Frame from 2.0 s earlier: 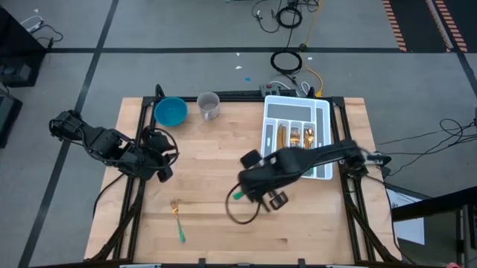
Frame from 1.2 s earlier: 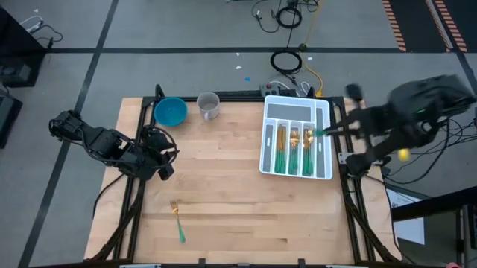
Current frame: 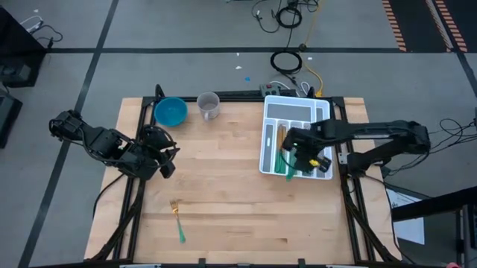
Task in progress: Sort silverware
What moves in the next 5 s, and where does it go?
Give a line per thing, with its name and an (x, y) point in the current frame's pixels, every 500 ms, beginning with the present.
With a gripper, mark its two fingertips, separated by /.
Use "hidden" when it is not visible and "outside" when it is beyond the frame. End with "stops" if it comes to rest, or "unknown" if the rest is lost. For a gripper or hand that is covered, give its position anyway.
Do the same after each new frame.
gold knife with green handle: (294, 158) (284, 151) stops
robot's left gripper: (177, 144)/(180, 149) (177, 141)/(180, 146) (176, 139)/(180, 143) (176, 138)/(180, 143) (175, 139)/(179, 143) (180, 166)/(184, 167) (180, 209)/(181, 215) (181, 210)/(177, 216) (178, 212)/(174, 216) (178, 213)/(175, 216) (179, 211)/(179, 211)
robot's right gripper: (298, 164)/(297, 164) (292, 148)/(292, 148) (285, 148)/(285, 148) (280, 151)/(280, 151) (282, 151)/(278, 150) (280, 143)/(274, 137) (286, 130)/(283, 121) (288, 132)/(287, 122) (286, 139)/(285, 129) (286, 140)/(285, 131) (288, 147)/(286, 139)

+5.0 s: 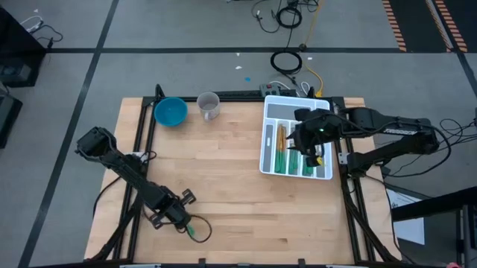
gold fork with green handle: (181, 218) (211, 190) (245, 153) (275, 137) (289, 142) (292, 146) (294, 149) stops
robot's left gripper: (179, 211)/(179, 211) (208, 187)/(208, 187) (243, 149)/(243, 149) (278, 130)/(278, 130) (289, 138)/(289, 138) (294, 141)/(294, 141) (295, 148)/(294, 148) (293, 152)/(293, 152) (295, 148)/(292, 148) (296, 145)/(293, 145) (312, 103)/(311, 107)
robot's right gripper: (288, 147)/(286, 139) (305, 142)/(305, 136) (320, 138)/(320, 133) (320, 135)/(320, 130) (318, 133)/(318, 129) (316, 133)/(316, 129) (315, 134)/(315, 129) (314, 135)/(314, 130) (314, 136)/(314, 129) (314, 136)/(314, 129) (319, 139)/(318, 132)

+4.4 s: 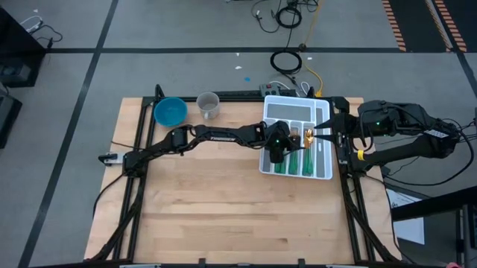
robot's left gripper: (296, 146)/(293, 146) (312, 118)/(310, 121) (270, 87)/(271, 93) (249, 97)/(249, 103) (247, 101)/(248, 107) (247, 101)/(247, 108) (246, 102)/(247, 108) (245, 104)/(245, 110) (245, 102)/(245, 108) (244, 100)/(245, 106) (245, 110)/(244, 116)
robot's right gripper: (314, 136)/(314, 129) (315, 139)/(315, 132) (325, 138)/(326, 134) (305, 178)/(305, 178) (315, 185)/(315, 185) (325, 179)/(325, 179) (321, 170)/(321, 170) (303, 181)/(303, 181) (318, 182)/(318, 182) (324, 177)/(324, 177) (297, 189)/(297, 189)

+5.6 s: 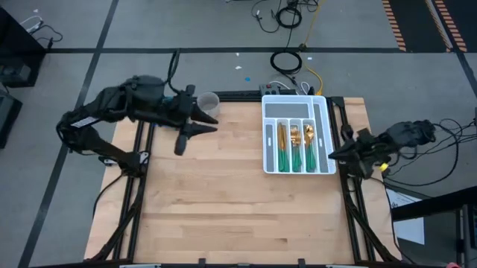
robot's left gripper: (218, 122)/(217, 129) (203, 132)/(203, 138) (190, 144)/(189, 149) (194, 150)/(193, 156) (194, 156)/(193, 161) stops
robot's right gripper: (326, 158)/(326, 158) (338, 156)/(338, 156) (340, 167)/(340, 167) (323, 179)/(323, 179) (314, 185)/(314, 185) (309, 184)/(309, 184) (305, 174)/(305, 174) stops

